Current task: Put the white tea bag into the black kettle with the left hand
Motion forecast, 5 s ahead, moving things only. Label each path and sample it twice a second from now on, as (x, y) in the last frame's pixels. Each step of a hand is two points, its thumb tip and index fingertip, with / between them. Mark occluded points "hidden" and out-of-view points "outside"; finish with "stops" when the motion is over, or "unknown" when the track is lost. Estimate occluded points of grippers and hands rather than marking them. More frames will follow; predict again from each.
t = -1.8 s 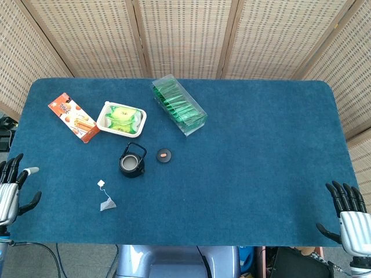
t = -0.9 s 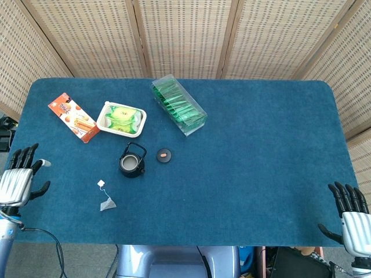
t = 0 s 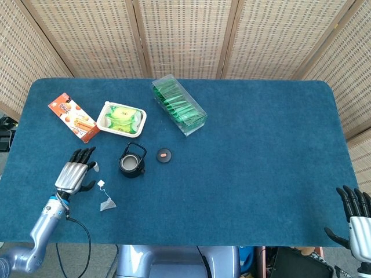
white tea bag with string and tag: (107, 202) (107, 202) (107, 202) (107, 202) (107, 202) (107, 202) (107, 202) (108, 202) (110, 197) (112, 174) (129, 163)
left robot hand: (94, 181)/(97, 171) (98, 186)/(100, 178) (100, 186)/(101, 179) (101, 186)/(102, 180) (102, 187)/(102, 182) (103, 187)/(101, 184) (103, 187)/(101, 185) (103, 185)/(101, 182) (104, 175)/(102, 172) (108, 165)/(106, 163) (116, 156)/(114, 154)
right robot hand: (325, 228)/(337, 188) (327, 230)/(339, 190) (328, 231)/(342, 191) (330, 232)/(344, 192) (330, 233)/(345, 193) (331, 233)/(346, 193) stops

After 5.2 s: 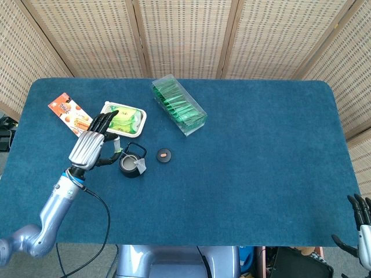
white tea bag with string and tag: (139, 164) (139, 164) (126, 158) (126, 160) (126, 162) stops
left robot hand: (120, 152)/(118, 149) (120, 148)/(118, 146) (111, 145)/(109, 143) (109, 155)/(107, 153) (101, 168)/(99, 166) (95, 181)/(93, 179) (92, 190)/(95, 173) (93, 191)/(99, 165) (96, 181)/(107, 158) (100, 173)/(112, 157) (105, 176)/(116, 164)

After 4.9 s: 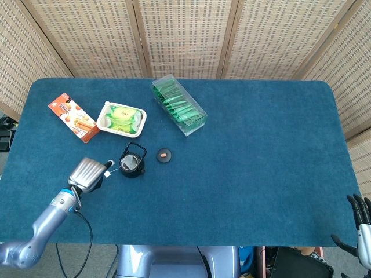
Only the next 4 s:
left robot hand: (103, 177)/(114, 163) (112, 176)/(123, 164) (120, 176)/(131, 162) (122, 177)/(131, 163) (119, 175)/(129, 161) (122, 175)/(132, 160) (114, 171)/(126, 152) (79, 172)/(92, 155) (48, 184)/(58, 162)
right robot hand: (332, 235)/(348, 196) (334, 236)/(350, 197) (335, 237)/(352, 198) (336, 237)/(353, 199) (335, 237)/(351, 198) (335, 237)/(352, 199) (334, 234)/(350, 195) (329, 230)/(342, 190) (325, 228)/(336, 188)

